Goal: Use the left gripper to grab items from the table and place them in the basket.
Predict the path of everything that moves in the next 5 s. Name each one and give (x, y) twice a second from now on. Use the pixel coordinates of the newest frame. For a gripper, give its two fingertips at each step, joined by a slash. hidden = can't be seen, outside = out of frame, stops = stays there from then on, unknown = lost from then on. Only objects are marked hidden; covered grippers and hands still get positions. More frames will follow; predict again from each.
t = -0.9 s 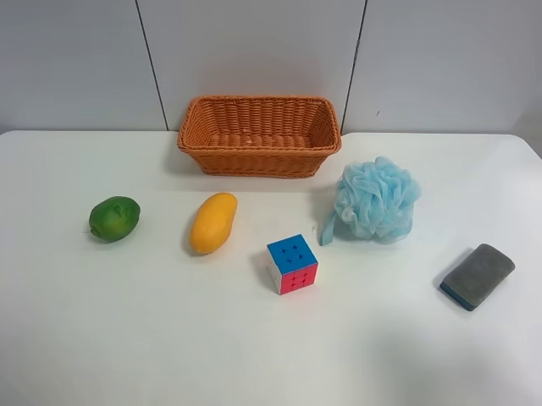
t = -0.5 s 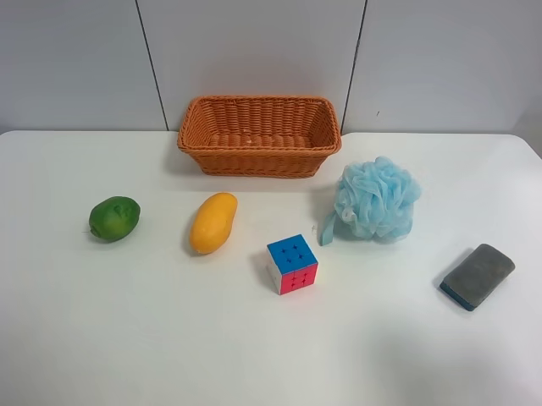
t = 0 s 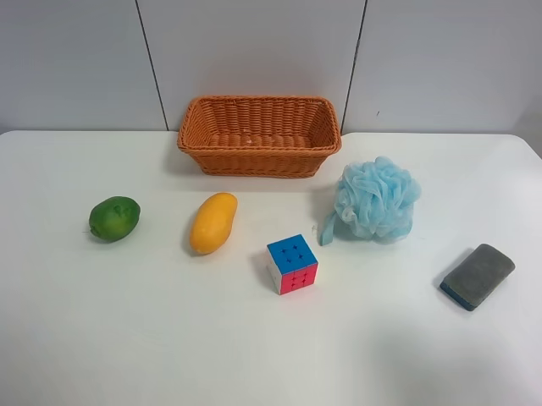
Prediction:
yellow mango: (213, 222) (213, 222) (213, 222) (213, 222) (213, 222) (212, 222) (209, 221) (210, 210) (227, 161) (244, 112) (252, 115)
black robot gripper: outside outside (38, 149)/(119, 157) (103, 180)/(178, 187) (163, 211)/(230, 217) (177, 225)/(238, 231) (182, 228)/(232, 234) (189, 221)/(230, 226) (207, 172)/(246, 177) (224, 123)/(262, 127) (233, 126)/(270, 129)

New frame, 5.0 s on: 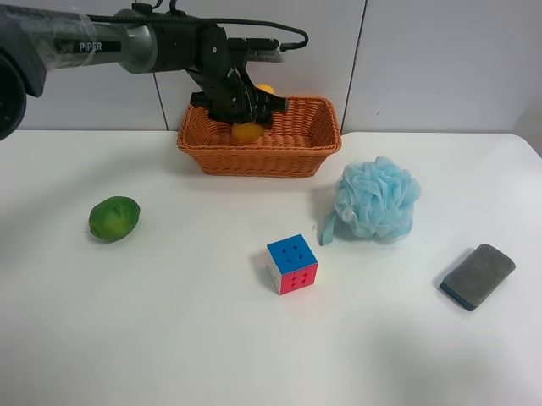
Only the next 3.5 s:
yellow mango: (252, 113) (249, 131) (243, 132) stops
black robot gripper: (234, 126)/(269, 129) (225, 123)/(278, 129) (181, 87)/(245, 93) outside outside outside outside outside

